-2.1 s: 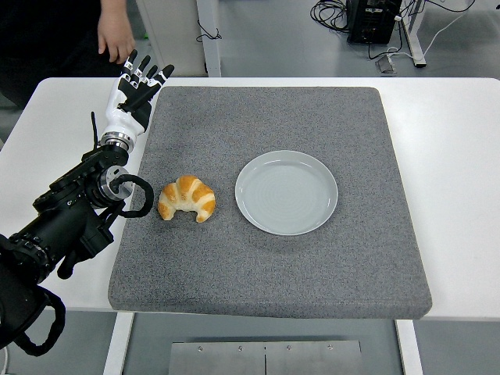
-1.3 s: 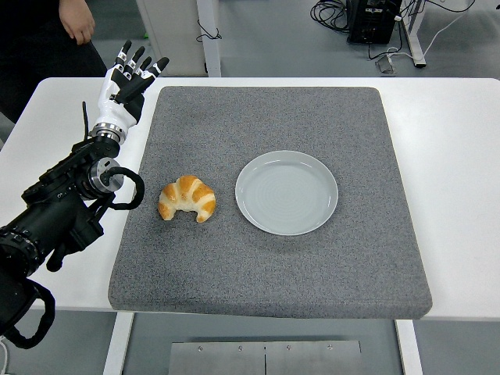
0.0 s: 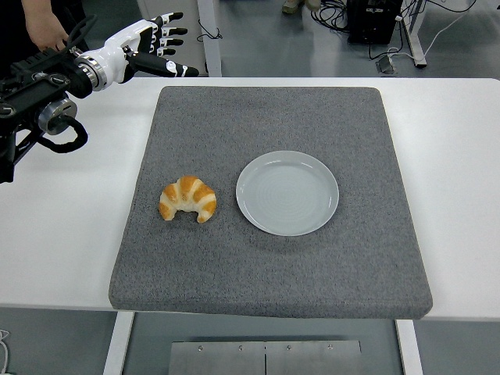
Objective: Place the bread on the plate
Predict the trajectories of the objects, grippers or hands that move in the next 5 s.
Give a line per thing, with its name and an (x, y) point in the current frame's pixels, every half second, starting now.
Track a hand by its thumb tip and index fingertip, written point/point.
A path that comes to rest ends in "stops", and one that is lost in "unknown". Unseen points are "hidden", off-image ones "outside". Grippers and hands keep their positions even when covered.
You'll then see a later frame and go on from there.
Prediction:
croissant: (187, 197) (187, 197) (187, 197) (187, 197) (187, 197) (187, 197) (187, 197) (187, 197) (187, 195) (189, 189) (185, 152)
black and white robot hand: (198, 73)/(182, 14) (194, 111)/(203, 39) (190, 159)/(217, 92) (183, 184)/(219, 117) (170, 197)/(212, 133) (177, 210)/(215, 146) (185, 216)/(220, 153) (184, 214)/(215, 155) (188, 216)/(213, 169) (192, 205)/(211, 175) (187, 168)/(206, 140)
human hand: (43, 51)/(56, 54) (66, 37)/(74, 34) (67, 36)/(80, 37) (66, 41)/(80, 41) (58, 45)/(73, 49) (54, 44)/(65, 51) (53, 44)/(61, 52) (35, 39)/(45, 52) outside outside outside

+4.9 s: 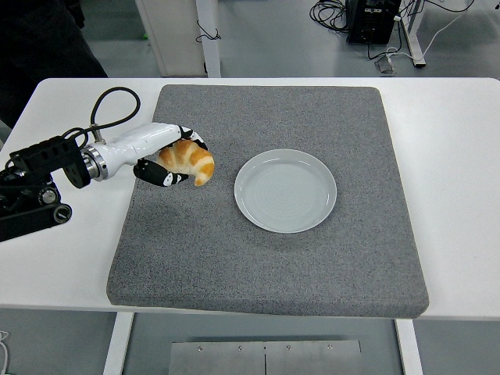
croissant: (186, 161) (180, 118) (181, 85) (221, 73) (250, 86) (278, 110) (290, 130) (293, 154) (291, 169) (288, 178) (283, 182)
black and white robot hand: (188, 177)/(207, 149) (182, 135)/(202, 107) (183, 103)/(206, 73) (221, 92)/(247, 61) (250, 104)/(279, 74) (275, 128)/(306, 100) (287, 147)/(315, 122) (289, 169)/(317, 145) (288, 184)/(315, 161) (285, 191)/(312, 169) (281, 194)/(308, 172)
human hand: outside (91, 22)/(101, 30) (38, 45)/(50, 51) (70, 33)/(82, 38) (65, 34)/(77, 41) (69, 37)/(77, 44) stops

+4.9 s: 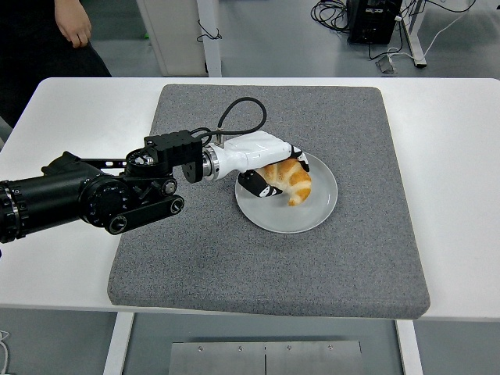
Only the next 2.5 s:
croissant: (284, 180) (279, 190) (284, 190) stops
black and white robot hand: (282, 191)/(309, 170) (278, 201)/(306, 178) (273, 208)/(320, 155) (270, 159)/(303, 91) (237, 97)/(226, 25) (209, 83)/(176, 30)

